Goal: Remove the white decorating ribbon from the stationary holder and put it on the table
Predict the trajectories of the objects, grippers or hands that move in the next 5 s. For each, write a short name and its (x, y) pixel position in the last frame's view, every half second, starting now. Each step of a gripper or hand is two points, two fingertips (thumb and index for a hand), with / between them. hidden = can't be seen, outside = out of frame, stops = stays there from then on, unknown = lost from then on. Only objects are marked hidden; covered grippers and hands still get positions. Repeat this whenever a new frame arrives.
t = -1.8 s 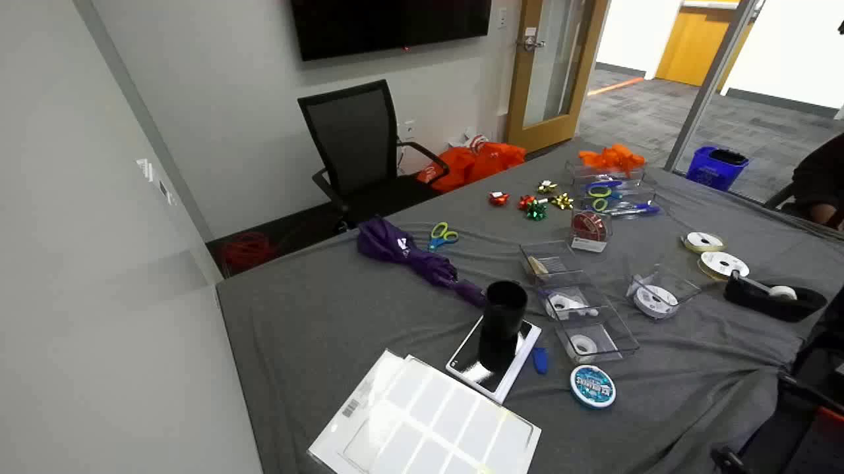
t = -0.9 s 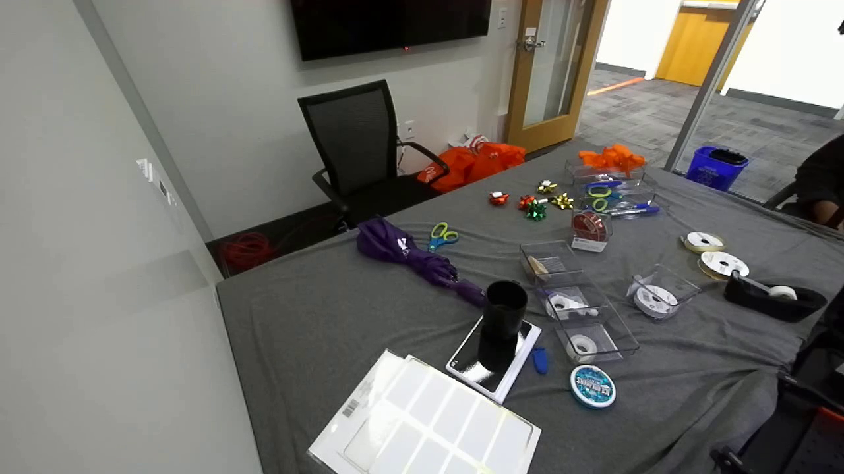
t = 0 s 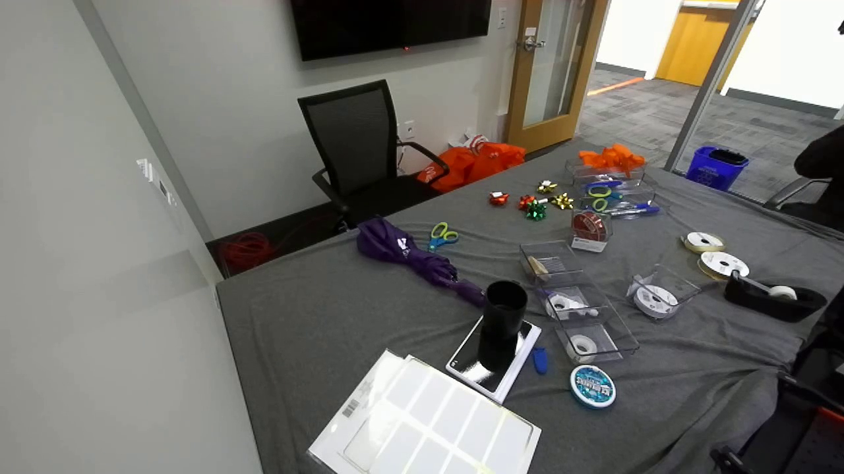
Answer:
gripper: outside outside outside (818, 138)/(812, 156) (795, 141)/(788, 155) (793, 154)/(793, 166) (781, 174)/(780, 184) (813, 180)/(817, 195) (810, 178)/(814, 193) (751, 191)/(744, 207) (717, 221)/(707, 236)

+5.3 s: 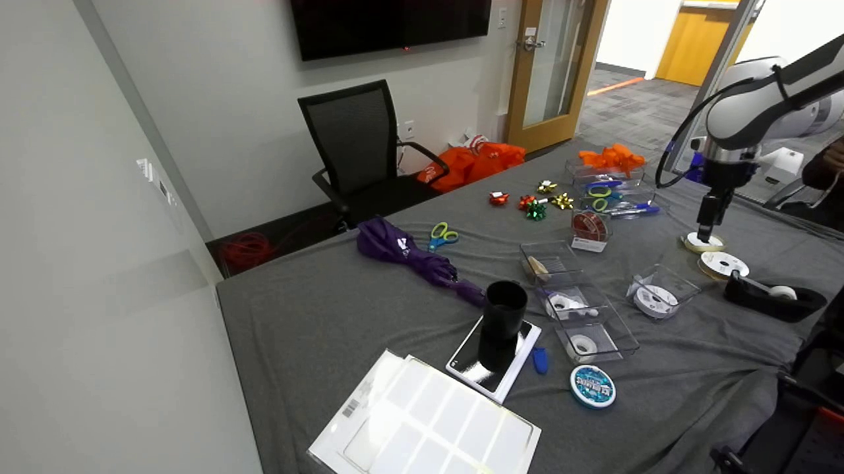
clear plastic stationery holder: (662, 291) (662, 291) (662, 291) (662, 291) (665, 289) (682, 277) (705, 254) (715, 242) (714, 240) (701, 242) (689, 242)
white ribbon spool: (655, 302) (655, 302) (655, 302) (655, 301) (658, 298) (676, 285) (701, 259) (714, 243) (716, 240) (704, 241) (693, 242)
human hand: (841, 178)/(839, 190) (839, 179)/(836, 194) (837, 180)/(834, 197) (837, 179)/(833, 198) (839, 175)/(836, 194) (840, 145)/(839, 158) outside outside (824, 184)/(818, 203) (822, 190)/(815, 209) (817, 189)/(810, 207)
gripper: (714, 223)/(705, 238) (702, 232)/(692, 248) (684, 251)/(673, 268) (675, 265)/(666, 278) (668, 272)/(665, 276) (673, 261)/(672, 263) (703, 229)/(702, 231) (718, 212)/(717, 214) (716, 215)/(714, 218) (703, 217)/(702, 219) (692, 218)/(690, 220)

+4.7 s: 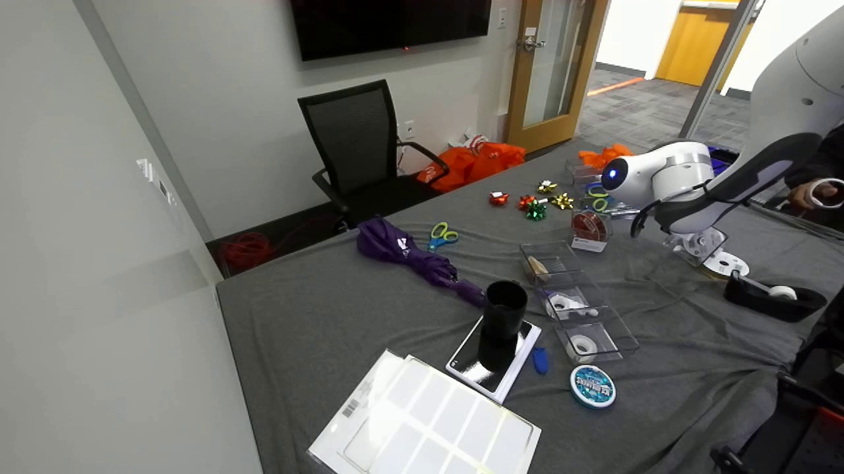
human hand: (818, 190)/(811, 208) (817, 189)/(809, 207) (820, 183)/(813, 202) (835, 167)/(831, 183) outside outside outside outside outside outside (841, 166)/(839, 179)
gripper: (698, 218)/(697, 220) (688, 219)/(687, 221) (691, 215)/(681, 225) (697, 206)/(674, 230) (706, 198)/(683, 226) (719, 197)/(696, 221) (721, 214)/(699, 235) (717, 216)/(695, 235) (723, 214)/(700, 232) (708, 216)/(693, 229) (697, 221)/(694, 224)

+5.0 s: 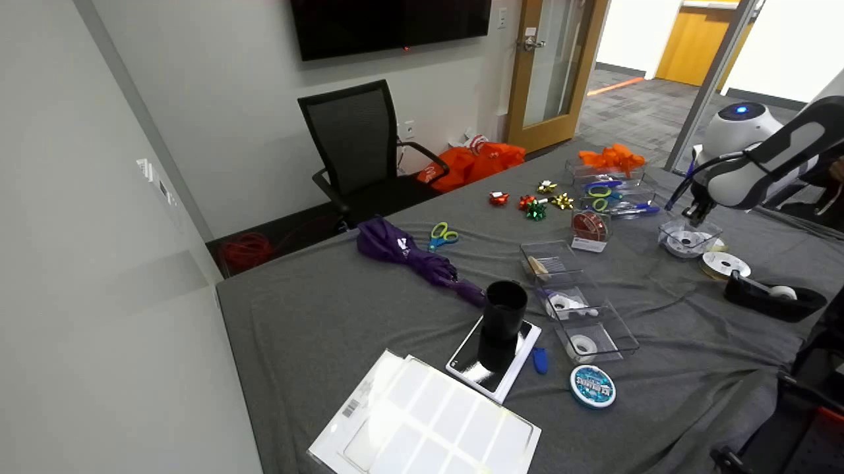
white ribbon spool: (684, 244) (692, 242) (699, 240) (705, 237) (700, 238) (693, 236) (693, 235) (697, 237) (688, 238) stops
human hand: (841, 166)/(839, 179) (837, 172)/(834, 187) (832, 177)/(828, 195) (824, 186)/(819, 205) (816, 196)/(807, 215) (809, 198)/(799, 216) (805, 200)/(795, 217) (805, 204)/(796, 220) (815, 193)/(806, 212) (831, 169)/(828, 186) outside
gripper: (697, 221)/(694, 224) (700, 219)/(699, 220) (712, 213)/(711, 214) (707, 215)/(706, 216) (702, 217)/(701, 218) (694, 215)/(693, 217) (689, 213)/(688, 215) (696, 218)/(695, 219) (700, 210)/(687, 223) (697, 199)/(672, 224) (690, 197)/(663, 223)

